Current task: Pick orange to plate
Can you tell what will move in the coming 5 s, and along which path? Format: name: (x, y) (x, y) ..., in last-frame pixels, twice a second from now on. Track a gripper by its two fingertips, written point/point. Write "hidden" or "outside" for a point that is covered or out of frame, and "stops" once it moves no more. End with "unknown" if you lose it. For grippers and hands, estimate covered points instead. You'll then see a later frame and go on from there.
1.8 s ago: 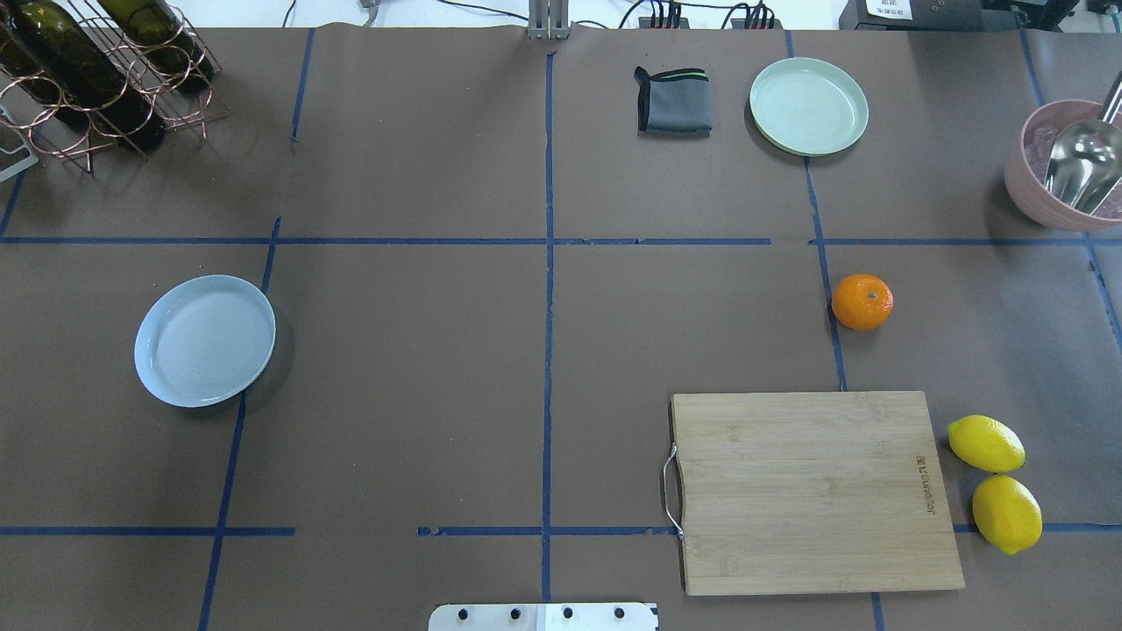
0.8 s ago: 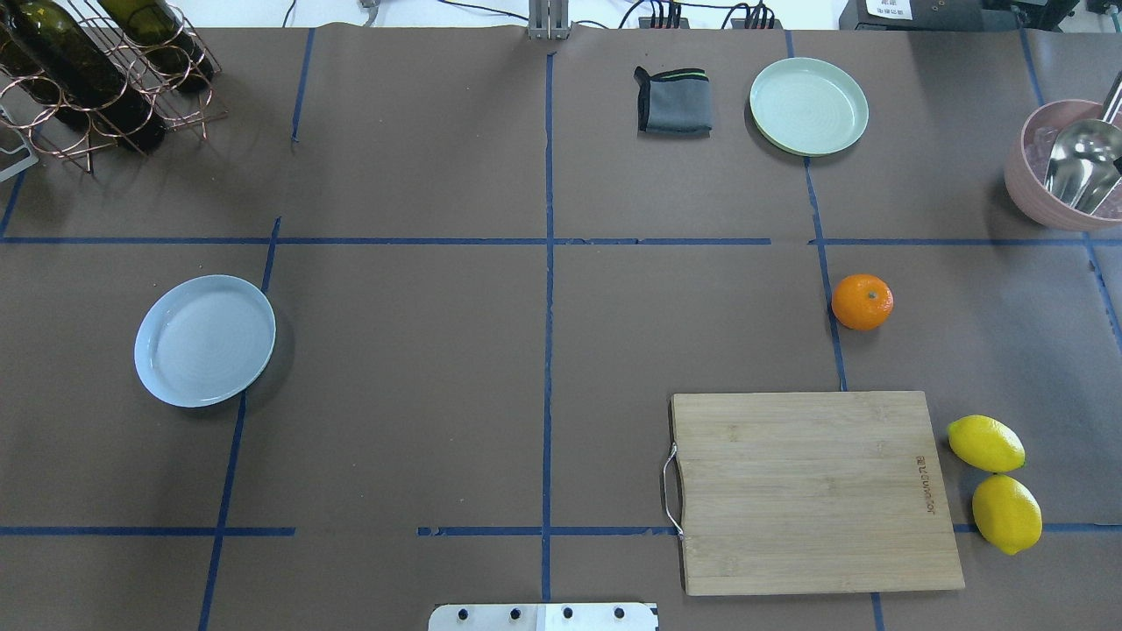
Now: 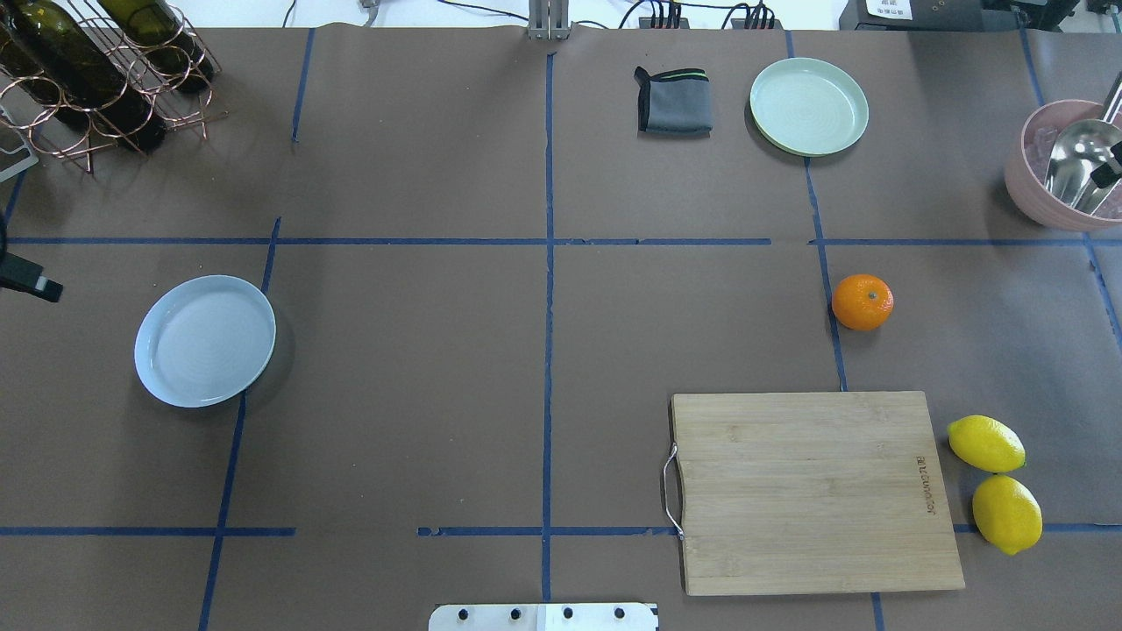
light blue plate: (205, 340) (205, 340) (205, 340) (210, 340) (258, 327) (384, 291) (530, 334) (560, 348) (552, 356) stops
robot's left gripper: outside/(55, 295) (85, 324)/(142, 324) (119, 333)/(167, 333) (139, 339)/(169, 339) (164, 335)/(165, 335) (309, 295)/(310, 295) (479, 345)/(481, 345) (496, 360)/(498, 360) (483, 365)/(485, 364) (471, 363)/(496, 357) (438, 333)/(497, 317)
robot's right gripper: (1096, 181)/outside (1096, 182)/outside (1096, 184)/outside (1096, 184)/outside (1096, 184)/outside (1096, 183)/outside (1095, 183)/outside (1094, 184)/outside (1093, 185)/outside (1084, 186)/outside (992, 196)/(1050, 189)

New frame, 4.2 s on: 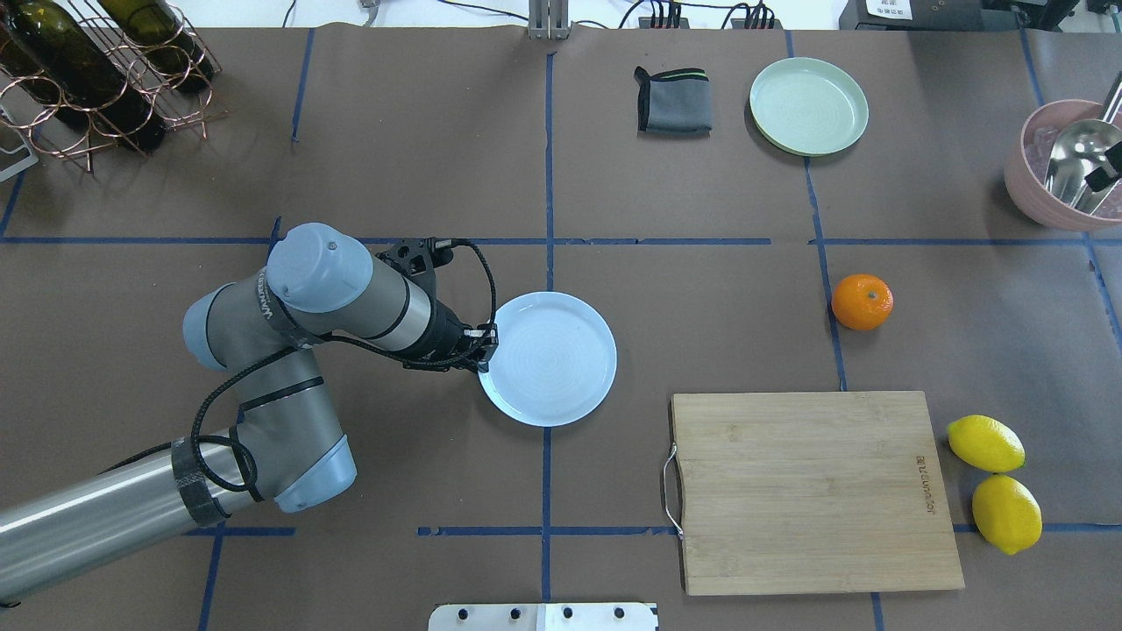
orange: (863, 301) (863, 301) (863, 301) (863, 301) (860, 303) (859, 303) (859, 303) (856, 303) (765, 312) (672, 321) (592, 330)
robot's left gripper: (481, 366)/(484, 365) (456, 348)/(504, 336) (429, 328)/(488, 312) (403, 312)/(461, 295) (394, 310)/(452, 292) (394, 309)/(452, 292) (391, 310)/(450, 292) (390, 311)/(449, 293) (388, 303)/(446, 285) (275, 249)/(334, 236) (157, 230)/(219, 232)
robot's right gripper: (1092, 185)/outside (1062, 187)/(1117, 173) (939, 213)/(999, 211) (831, 305)/(893, 304) (825, 312)/(888, 311) (837, 295)/(900, 295) (831, 302)/(893, 301) (824, 307)/(885, 306) (813, 301)/(865, 299) (678, 290)/(731, 296) (560, 333)/(613, 343)

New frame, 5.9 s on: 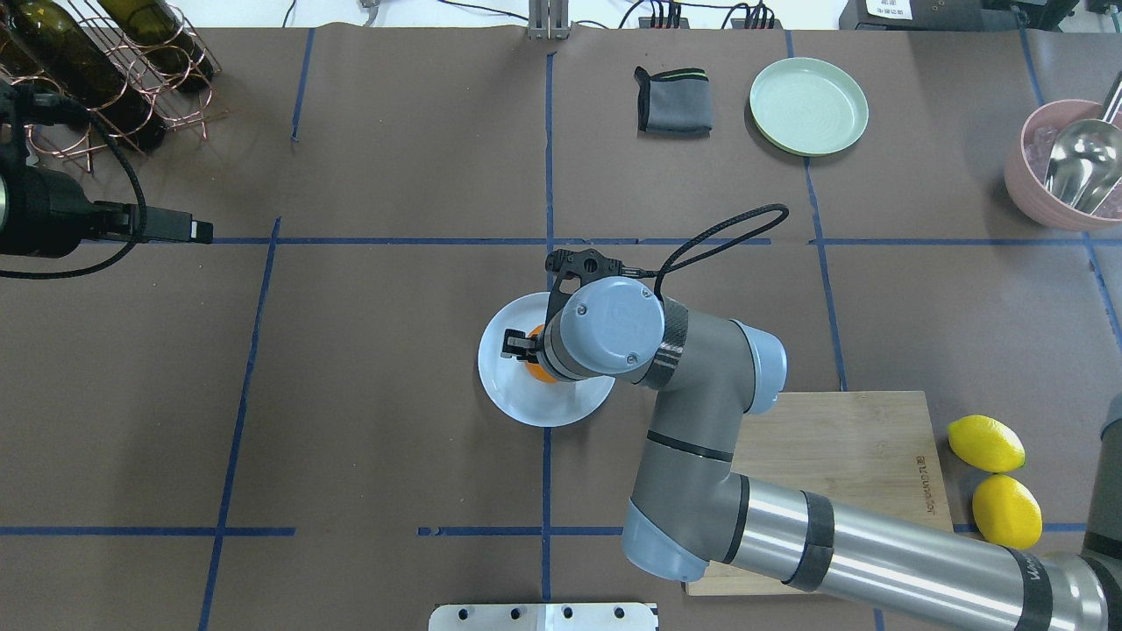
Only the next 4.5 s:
robot's left gripper: (147, 229)/(209, 234) (145, 232)/(207, 236) (115, 241)/(178, 251) outside outside outside outside outside outside outside
robot's right gripper: (524, 354)/(576, 363) (511, 339)/(576, 350) (607, 292)/(678, 310) (869, 228)/(940, 237) (1119, 206)/outside outside outside outside stops

